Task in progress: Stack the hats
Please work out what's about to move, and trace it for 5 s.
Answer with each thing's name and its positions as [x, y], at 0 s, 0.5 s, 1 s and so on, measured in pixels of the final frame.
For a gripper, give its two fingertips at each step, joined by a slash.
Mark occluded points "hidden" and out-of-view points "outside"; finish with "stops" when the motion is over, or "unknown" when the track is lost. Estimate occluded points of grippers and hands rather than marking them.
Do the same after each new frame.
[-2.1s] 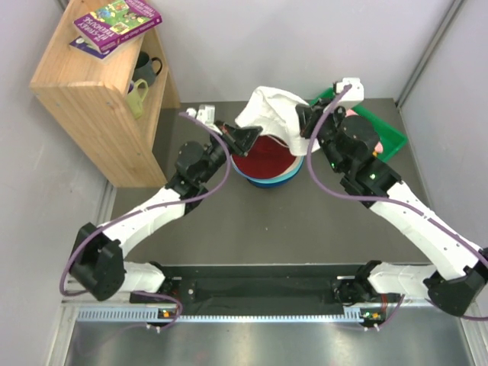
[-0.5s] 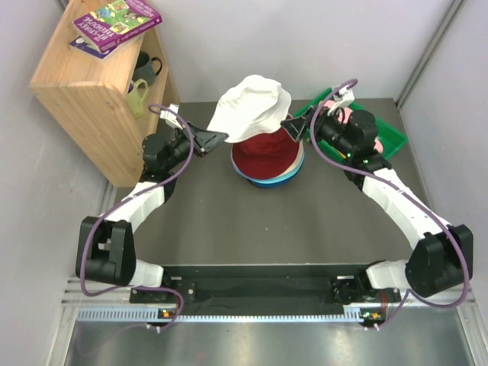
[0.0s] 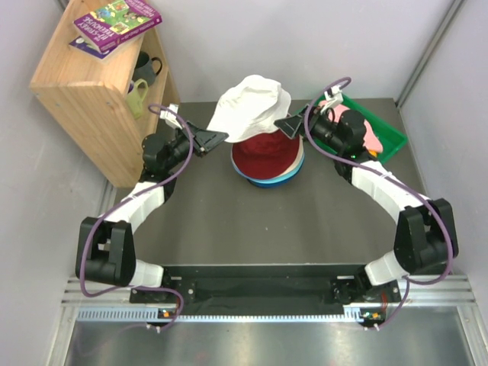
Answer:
white bucket hat: [249, 108] [249, 108] [249, 108] [249, 108] [249, 109] [253, 114] [259, 126] [266, 127] [272, 126] stops
robot's left gripper: [227, 134]/[227, 134] [228, 133]/[228, 133] [229, 133]/[229, 133] [229, 132]/[229, 132] [229, 133]/[229, 133] [232, 143]/[232, 143] [235, 161]/[238, 156] [221, 165]/[231, 160] [224, 136]/[232, 132] [235, 130]/[238, 127] [241, 136]/[246, 133]
robot's right gripper: [276, 122]/[287, 121] [274, 119]/[284, 119] [276, 118]/[276, 118] [279, 112]/[281, 112] [280, 111]/[280, 111] [288, 121]/[288, 121] [291, 139]/[291, 139] [296, 131]/[296, 131] [294, 119]/[294, 119] stops

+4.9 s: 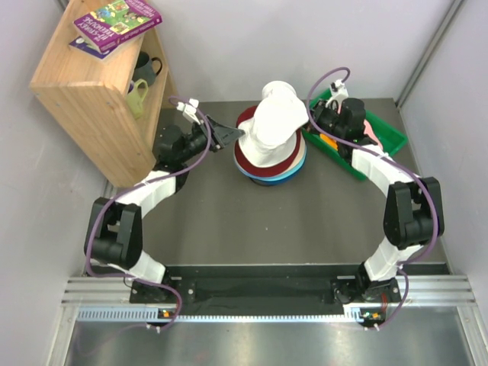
white bucket hat: [274, 125] [275, 124] [269, 125] [268, 126] [267, 130] [265, 138] [264, 138] [264, 139] [262, 142] [264, 141] [258, 133]
robot's left gripper: [239, 133]/[243, 131] [245, 134]/[245, 134] [235, 125]/[235, 125] [235, 126]/[235, 126] [235, 128]/[235, 128] [239, 125]/[239, 125] [242, 127]/[242, 127] [242, 127]/[242, 127] [240, 132]/[240, 132] [236, 129]/[236, 129] [233, 115]/[233, 115]
robot's right gripper: [294, 119]/[294, 119] [294, 119]/[294, 119] [298, 123]/[298, 123] [300, 126]/[300, 126] [295, 134]/[295, 134] [289, 154]/[289, 154] [302, 115]/[314, 113] [282, 111]/[289, 111] [284, 119]/[284, 119] [282, 119]/[282, 119] [278, 104]/[278, 104]

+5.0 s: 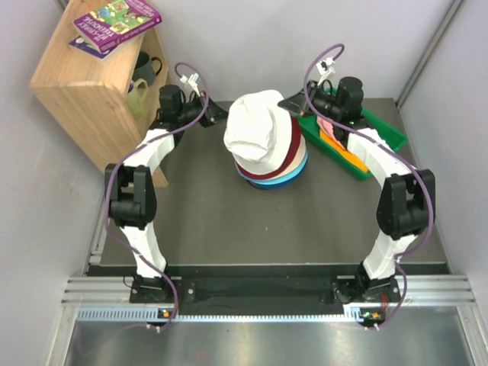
white bucket hat: [258, 132] [264, 140] [267, 142] [272, 142] [276, 143] stops
robot's left gripper: [233, 116]/[233, 116] [235, 126]/[235, 126] [241, 133]/[241, 133] [226, 148]/[239, 142] [220, 159]/[233, 152] [246, 169]/[257, 163] [247, 169]/[255, 164] [232, 166]/[247, 159] [201, 159]/[221, 153] [189, 160]/[211, 156] [185, 159]/[208, 155]
robot's right gripper: [279, 104]/[279, 104] [289, 120]/[289, 120] [294, 126]/[294, 126] [303, 135]/[303, 135] [309, 144]/[309, 144] [303, 153]/[303, 153] [302, 158]/[302, 158] [328, 162]/[346, 168] [352, 140]/[368, 149] [355, 138]/[365, 144] [362, 136]/[362, 136]

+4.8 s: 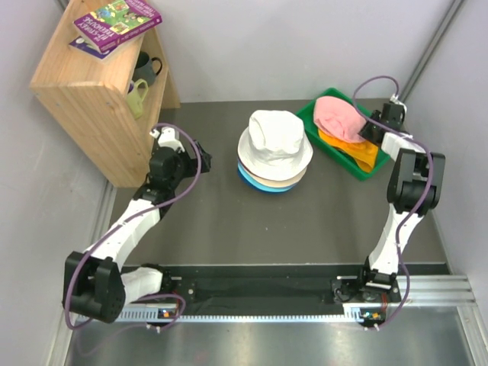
pink bucket hat: [340, 120] [346, 115] [338, 120] [321, 132] [304, 145] [294, 151] [293, 149] [295, 147] [287, 138] [271, 135] [267, 137]
robot's left gripper: [187, 160]/[210, 155] [182, 159]/[205, 154] [186, 145]/[209, 143] [207, 140]/[225, 146] [252, 134]/[262, 148] [274, 145]/[281, 154] [266, 141]/[270, 144] [282, 142]/[282, 142] [271, 119]/[271, 119] [228, 119]/[228, 119] [227, 131]/[227, 131]
robot's right gripper: [360, 133]/[366, 137] [363, 135]/[363, 135] [376, 78]/[376, 78] [354, 98]/[354, 98] [324, 127]/[324, 127] [314, 128]/[314, 128] [313, 125]/[313, 125] [320, 116]/[320, 116] [324, 93]/[339, 88] [313, 124]/[330, 123] [310, 133]/[321, 132]

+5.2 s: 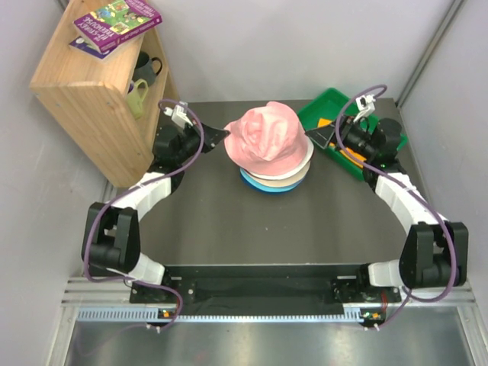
robot's left gripper: [228, 132]/[228, 132] [229, 133]/[229, 133] [228, 133]/[228, 133] [228, 133]/[228, 133] [226, 124]/[226, 124] [234, 137]/[234, 137] [238, 139]/[238, 139] [233, 138]/[239, 132] [202, 134]/[216, 127] [193, 159]/[211, 152] [180, 168]/[200, 161]
robot's right gripper: [306, 131]/[316, 131] [302, 137]/[309, 138] [296, 140]/[301, 140] [296, 145]/[296, 145] [302, 139]/[302, 139] [303, 147]/[303, 147] [305, 151]/[305, 151] [304, 158]/[304, 158] [298, 162]/[299, 162] [312, 160]/[327, 164] [336, 139]/[356, 145]

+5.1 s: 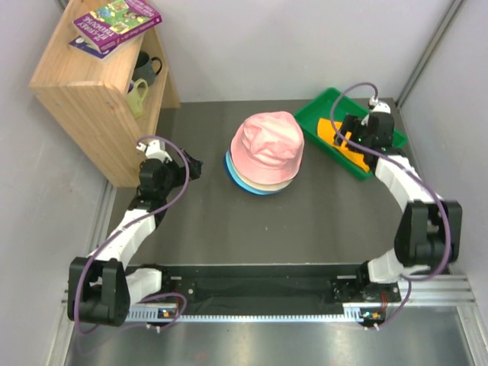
orange bucket hat: [348, 143] [348, 143] [350, 140] [358, 121] [335, 114] [297, 139] [293, 138] [288, 118] [258, 133] [258, 138] [257, 140]
robot's left gripper: [181, 169]/[201, 162] [179, 172]/[200, 165] [179, 172]/[200, 165] [184, 168]/[204, 162] [231, 153]/[250, 154] [263, 143]/[278, 149] [281, 147]/[281, 147] [272, 117]/[272, 117] [230, 135]/[230, 135] [230, 148]/[230, 148] [228, 151]/[228, 151]
robot's right gripper: [336, 137]/[356, 143] [338, 118]/[356, 124] [343, 130]/[357, 135] [361, 118]/[361, 118] [344, 81]/[344, 81] [300, 111]/[300, 111] [300, 112]/[300, 112] [306, 96]/[306, 96] [293, 98]/[319, 98] [299, 128]/[311, 129] [291, 135]/[297, 137]

